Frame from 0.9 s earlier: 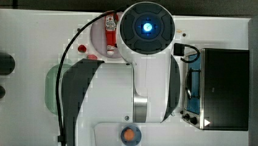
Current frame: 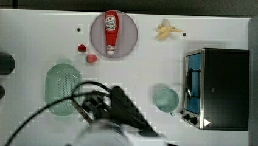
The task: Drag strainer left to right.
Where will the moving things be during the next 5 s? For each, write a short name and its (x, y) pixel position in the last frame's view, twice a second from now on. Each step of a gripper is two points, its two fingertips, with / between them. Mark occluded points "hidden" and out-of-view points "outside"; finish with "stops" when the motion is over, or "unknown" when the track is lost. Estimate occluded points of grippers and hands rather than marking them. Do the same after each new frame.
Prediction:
green oval strainer: (63, 89) (63, 89) (63, 89) (63, 89) (63, 89) (63, 89) (63, 89) (70, 88) (83, 86) (101, 82) (112, 85)
gripper: (118, 126)/(97, 99) (56, 104)/(43, 83) (43, 109)/(37, 89) (55, 98)/(53, 81) (67, 98)/(66, 82) (70, 96)/(70, 80) (74, 93)/(74, 77) (83, 95)/(84, 79) (94, 92)/(95, 75) (113, 89)/(114, 73) (123, 91)/(123, 75)

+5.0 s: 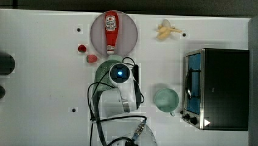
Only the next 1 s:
green oval strainer: (112, 85) (126, 86) (132, 87)
gripper: (124, 91)/(125, 75) (137, 92)/(137, 75) (143, 93)/(143, 77)

